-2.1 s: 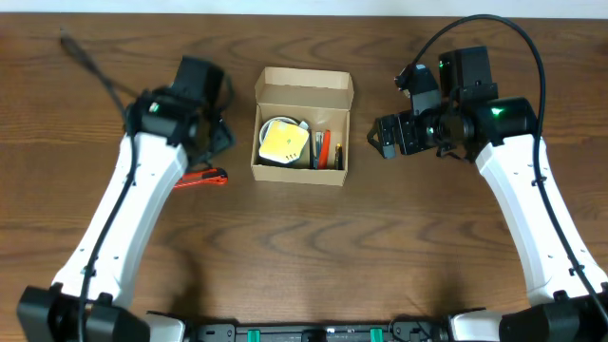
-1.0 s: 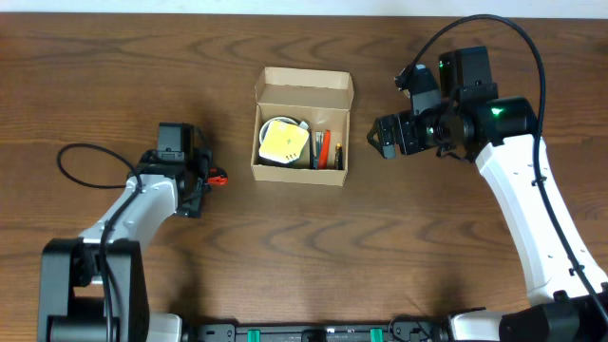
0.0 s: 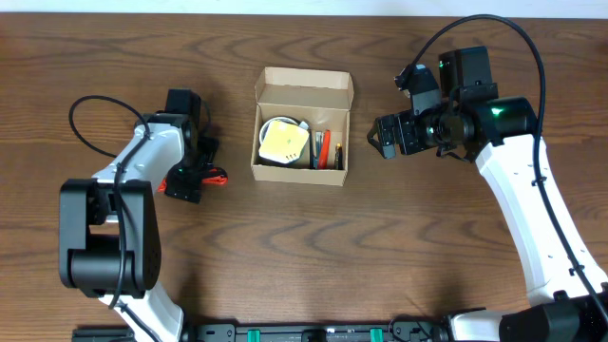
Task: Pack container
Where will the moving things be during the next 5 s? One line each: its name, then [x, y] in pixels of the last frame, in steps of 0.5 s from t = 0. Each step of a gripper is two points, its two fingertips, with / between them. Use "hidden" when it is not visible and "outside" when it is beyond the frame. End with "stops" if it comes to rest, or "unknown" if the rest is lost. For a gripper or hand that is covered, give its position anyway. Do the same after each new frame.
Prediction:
red utility knife: [194, 180] [193, 177] [193, 174] [198, 164] [221, 124] [236, 101] hidden [304, 161] [304, 159] stops
robot's left gripper: [194, 195]/[208, 158] [192, 187]/[203, 159] [193, 185]/[202, 163] [198, 174]/[199, 171] [198, 153]/[200, 150] [291, 118]/[293, 121] [305, 144]/[305, 148] [300, 146]/[300, 159] [299, 134]/[299, 162] [290, 92]/[291, 93] [234, 79]/[235, 79]

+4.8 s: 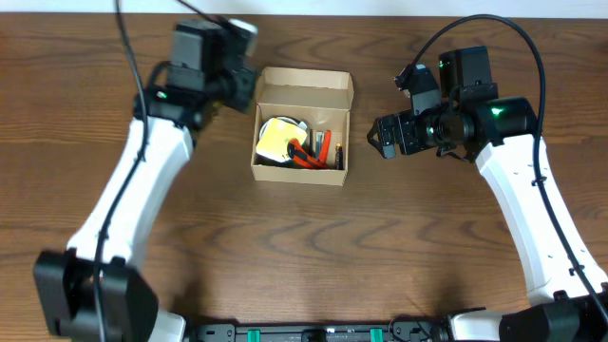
cardboard box with hinged lid: [302, 126] [302, 126] [302, 126] [302, 126] [303, 113] [303, 113] [301, 128] [299, 143] [299, 145] [303, 148] [305, 148]
robot's left gripper: [245, 72]/[245, 72] [249, 95]/[249, 95] [258, 83]/[258, 83] [259, 84]/[259, 84] [263, 81]/[264, 81] [256, 68]/[256, 68] [252, 67]/[253, 67] [259, 129]/[260, 129] [264, 159]/[265, 160] [267, 157]/[267, 158] [269, 152]/[269, 153]
robot's right gripper: [370, 137]/[413, 125] [368, 118]/[410, 105] [380, 104]/[380, 104] [357, 105]/[357, 105] [340, 92]/[340, 92] [342, 80]/[342, 80] [341, 77]/[341, 77] [337, 117]/[337, 117] [338, 149]/[338, 149] [341, 160]/[341, 160] [344, 156]/[344, 156]

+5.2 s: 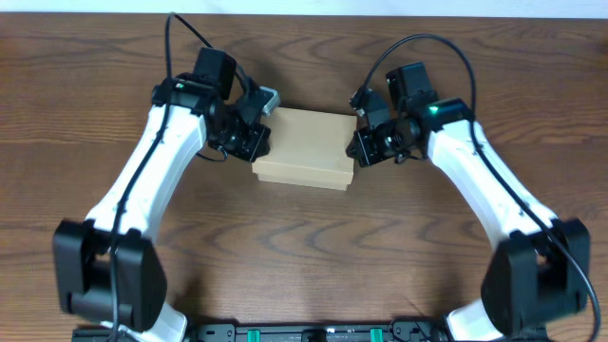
robot's left gripper: [267, 148]/[267, 148] [269, 149]/[270, 150] [270, 158]/[270, 158] [271, 155]/[271, 155] [264, 182]/[264, 183] [234, 198]/[272, 225] [232, 200]/[270, 226] [152, 191]/[203, 195] [153, 204]/[198, 200] stops
robot's right gripper: [349, 151]/[349, 151] [343, 168]/[343, 168] [340, 174]/[340, 174] [345, 162]/[345, 162] [370, 173]/[370, 173] [351, 204]/[389, 186] stops

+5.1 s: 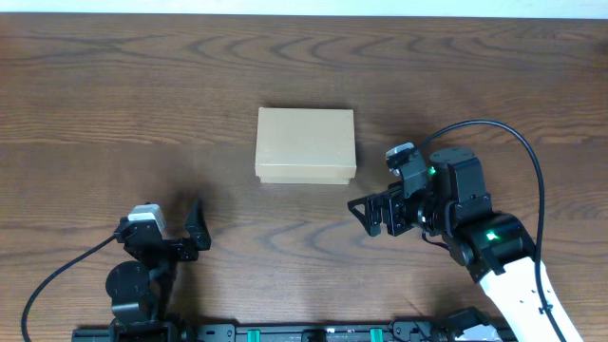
robot's right gripper: [350, 204]/[389, 188] [352, 241]/[390, 209] [356, 245]/[394, 214] stops

